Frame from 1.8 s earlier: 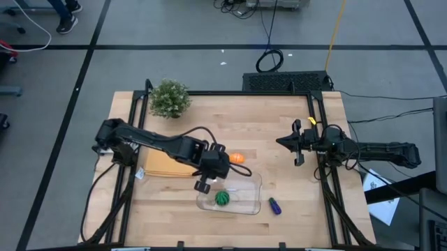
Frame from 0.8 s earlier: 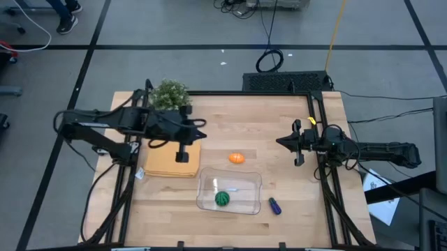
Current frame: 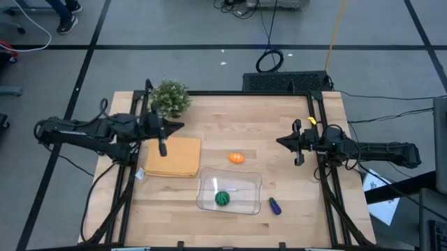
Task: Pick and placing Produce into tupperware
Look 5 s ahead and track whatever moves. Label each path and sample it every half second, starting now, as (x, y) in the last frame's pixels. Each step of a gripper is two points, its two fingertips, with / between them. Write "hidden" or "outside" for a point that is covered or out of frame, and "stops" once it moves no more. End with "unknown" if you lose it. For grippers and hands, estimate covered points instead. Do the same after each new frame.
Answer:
robot's left gripper: (184, 124)/(184, 124) (180, 126)/(180, 126) (172, 126)/(172, 126) (168, 130)/(168, 130) (171, 139)/(171, 139) (176, 142)/(176, 142) (178, 145)/(178, 145) stops
robot's right gripper: (276, 140)/(276, 140) (276, 140)/(276, 140) (276, 140)/(276, 140) (276, 140)/(276, 140) (276, 140)/(276, 140) (275, 140)/(275, 140) (275, 140)/(275, 140) (275, 140)/(275, 140) (274, 139)/(274, 138) (266, 133)/(266, 133) (254, 132)/(254, 132)

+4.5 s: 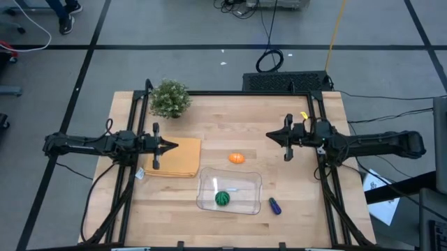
robot's right gripper: (266, 133)/(266, 133) (254, 132)/(254, 132) (247, 133)/(247, 133) (245, 131)/(245, 131) (239, 130)/(239, 130) (234, 132)/(234, 132) (231, 130)/(231, 130) (230, 137)/(230, 137) (236, 142)/(236, 142) (234, 144)/(234, 144) (240, 145)/(240, 145)

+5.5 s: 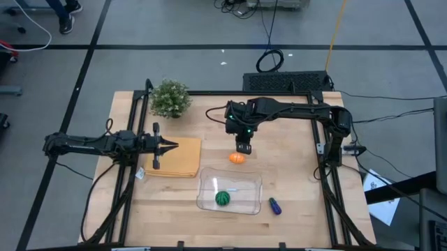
robot's right gripper: (237, 144)/(237, 143) (236, 149)/(236, 142) (235, 154)/(235, 146) (233, 156)/(234, 146) (235, 157)/(236, 146) (235, 158)/(236, 147) (234, 158)/(236, 146) (235, 160)/(237, 149) stops

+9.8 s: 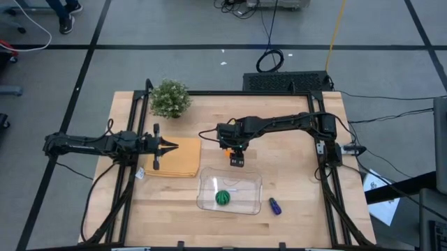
orange toy fruit: (230, 153) (230, 148) (233, 150) (235, 152) (236, 152) (238, 156) (240, 160) (240, 164) (238, 168) (235, 172) (235, 173)
robot's right gripper: (233, 158)/(234, 149) (233, 154)/(234, 146) (236, 156)/(237, 147) (238, 158)/(239, 149) (240, 158)/(241, 148) (242, 161)/(242, 151) (243, 167)/(244, 157) (242, 169)/(243, 158) (241, 175)/(241, 164) (240, 177)/(240, 167) (239, 179)/(239, 169)

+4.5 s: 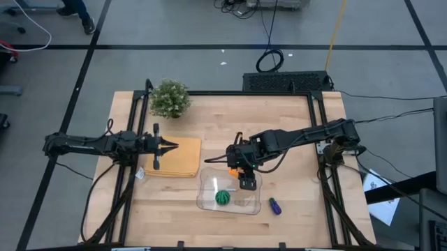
orange toy fruit: (235, 172) (235, 173) (234, 174) (234, 176) (234, 177) (234, 179) (233, 182) (233, 184) stops
robot's right gripper: (240, 177)/(240, 167) (239, 179)/(239, 169) (238, 180)/(238, 169) (236, 181)/(237, 172) (236, 182)/(237, 173) (237, 184)/(238, 174) (236, 186)/(236, 176) (235, 190)/(235, 180) stops

